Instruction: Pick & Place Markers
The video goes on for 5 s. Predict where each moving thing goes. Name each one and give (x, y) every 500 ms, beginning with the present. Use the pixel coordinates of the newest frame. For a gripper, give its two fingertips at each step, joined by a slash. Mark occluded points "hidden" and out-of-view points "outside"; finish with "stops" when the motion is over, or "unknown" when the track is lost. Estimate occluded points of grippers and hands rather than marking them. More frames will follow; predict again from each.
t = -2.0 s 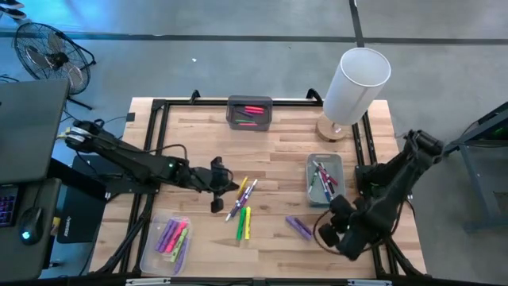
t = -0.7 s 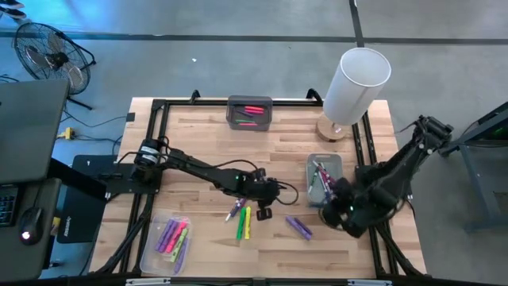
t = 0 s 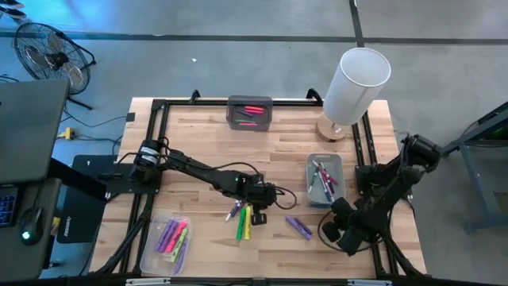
teal marker: (328, 195) (325, 193) (317, 199) (309, 205) (305, 209) (305, 209) hidden hidden hidden hidden hidden
robot's left gripper: (269, 203)/(269, 204) (269, 203)/(269, 204) (269, 203)/(269, 204) (267, 207)/(267, 208) (253, 207)/(253, 208) (242, 197)/(242, 198) (225, 192)/(225, 193) (225, 193)/(224, 194) (224, 195)/(224, 196) (219, 189)/(219, 190) (216, 168)/(216, 169)
robot's right gripper: (335, 216)/(335, 216) (329, 208)/(329, 208) (322, 209)/(322, 209) (307, 216)/(307, 216) (305, 220)/(305, 220) (312, 234)/(312, 234) (309, 222)/(309, 222) (302, 216)/(307, 215) (303, 219)/(304, 218) (289, 201)/(290, 200) (252, 136)/(253, 135)

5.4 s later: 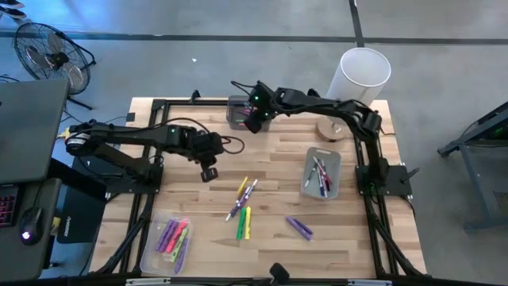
robot's left gripper: (216, 160)/(216, 161) (217, 166)/(217, 167) (214, 178)/(214, 179) (218, 192)/(218, 193) (234, 189)/(235, 193) (242, 172)/(248, 178) (239, 175)/(245, 180) (239, 171)/(246, 177) (246, 177)/(251, 183) (239, 177)/(244, 184) (241, 179)/(242, 180)
robot's right gripper: (253, 117)/(254, 116) (258, 116)/(260, 113) (279, 152)/(279, 152) (301, 194)/(301, 194) (298, 192)/(298, 192) (316, 189)/(316, 189) (318, 192)/(318, 192) (319, 193)/(319, 193) (318, 193)/(318, 193) stops

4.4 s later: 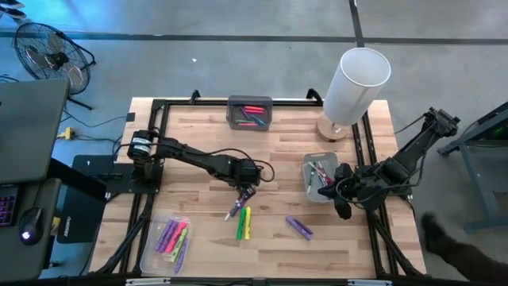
thin yellow marker: (242, 187) (242, 183) (244, 158) (249, 120) (247, 116) hidden (246, 118) stops
pink and white pen: (235, 206) (235, 206) (235, 206) (235, 206) (235, 206) (235, 206) (235, 206) (235, 206) (235, 206) (234, 205) (212, 178)
robot's left gripper: (240, 177)/(245, 184) (241, 179)/(242, 181) (253, 155)/(254, 156) (250, 113)/(250, 114) (247, 108)/(250, 113) (259, 145)/(259, 146) (266, 195)/(266, 195) (242, 202)/(242, 202) (213, 193)/(213, 193) (204, 194)/(204, 194) (205, 194)/(205, 194)
robot's right gripper: (318, 193)/(318, 193) (318, 190)/(318, 190) (316, 179)/(316, 179) (310, 162)/(310, 162) (310, 158)/(310, 158) (308, 170)/(308, 170) (308, 183)/(308, 183) (284, 201)/(284, 201) (256, 198)/(256, 196) (257, 189)/(255, 185) (263, 190)/(263, 189)

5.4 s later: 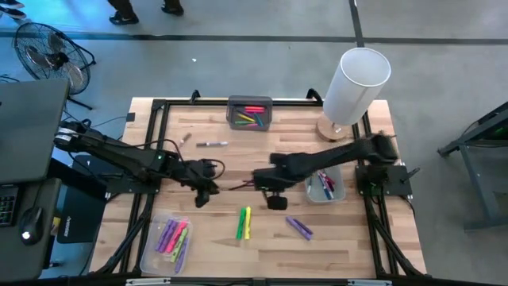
green highlighter: (240, 223) (240, 223) (240, 223) (240, 223) (234, 219) (217, 218) (186, 226) hidden hidden (174, 245) (174, 245)
dark purple pen: (245, 185) hidden hidden (319, 172) (319, 172) (319, 172) (319, 172) hidden hidden hidden hidden
white and purple pen: (212, 144) (214, 122) (215, 114) stops
pink and white pen: (183, 142) (172, 138) stops
robot's left gripper: (218, 188)/(219, 192) (237, 187)/(241, 193) (235, 207)/(242, 210) (237, 216)/(244, 219) (230, 213)/(233, 215) (223, 209)/(225, 210) (186, 222)/(188, 224) (170, 234)/(172, 236) (171, 235)/(178, 239) (186, 225)/(192, 229) (228, 194)/(228, 195)
robot's right gripper: (272, 185)/(272, 184) (319, 184)/(319, 183) (331, 183)/(334, 180) (331, 177)/(334, 174) (330, 177)/(333, 174) (324, 182)/(326, 178) (311, 182)/(312, 180) (298, 188)/(298, 188) (298, 193)/(298, 193) (296, 183)/(296, 183) (292, 182)/(292, 182)

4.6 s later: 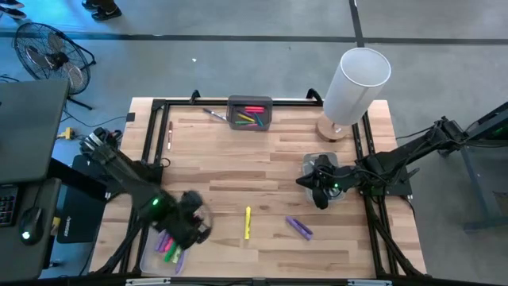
robot's left gripper: (194, 218)/(199, 223) (227, 190)/(227, 191) (215, 174)/(215, 174) (223, 167)/(223, 167) (250, 162)/(250, 162) (260, 162)/(260, 162) (260, 164)/(260, 164) (264, 163)/(264, 163) (229, 144)/(229, 144) (190, 140)/(196, 141) (176, 130)/(186, 131)
robot's right gripper: (296, 183)/(296, 183) (290, 182)/(290, 182) (276, 188)/(276, 188) (270, 183)/(270, 183) (271, 185)/(271, 185) (262, 173)/(262, 173) (273, 185)/(273, 185) (300, 198)/(300, 198) (317, 193)/(317, 193) (314, 184)/(314, 184) (310, 167)/(310, 167)

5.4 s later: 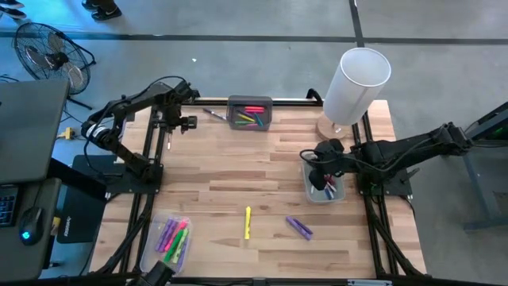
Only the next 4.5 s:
pink and white pen: (170, 136) (170, 136) (170, 136) (170, 136) (170, 136) (171, 137) (173, 137) (175, 137) (178, 138) (182, 138)
robot's left gripper: (173, 133)/(183, 133) (178, 130)/(188, 131) (170, 127)/(172, 127) (165, 133)/(165, 133) (166, 140)/(166, 140) (170, 142)/(170, 142) (174, 144)/(174, 144) (180, 147)/(180, 147) (187, 145)/(187, 145) (189, 138)/(189, 138)

